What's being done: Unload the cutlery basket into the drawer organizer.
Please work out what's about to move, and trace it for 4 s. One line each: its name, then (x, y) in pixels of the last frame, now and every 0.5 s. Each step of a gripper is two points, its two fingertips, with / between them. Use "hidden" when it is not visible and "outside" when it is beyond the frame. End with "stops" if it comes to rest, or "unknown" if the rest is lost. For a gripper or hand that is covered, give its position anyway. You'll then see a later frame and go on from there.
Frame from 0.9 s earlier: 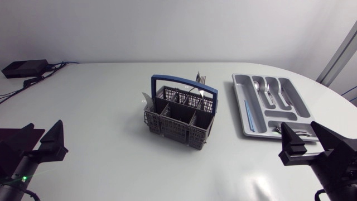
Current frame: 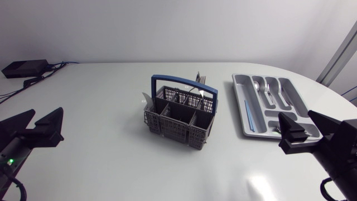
silver table knife: (153, 113) (153, 113) (153, 113) (153, 113) (153, 112) (153, 111) (151, 93) (126, 34) (157, 87)
robot's left gripper: (34, 110)/(65, 108) (73, 110)/(97, 115) (112, 114)/(127, 131) (138, 97)/(147, 117) (149, 98)/(154, 111) (153, 104)/(153, 106) (153, 87)/(153, 88) (128, 24)/(128, 24) (167, 92)/(167, 92)
robot's right gripper: (277, 114)/(308, 113) (253, 112)/(282, 108) (228, 135)/(250, 123) (214, 147)/(233, 131) (209, 152)/(227, 136) (203, 155)/(220, 136) (201, 157)/(217, 136) (205, 146)/(223, 123) (202, 153)/(219, 125)

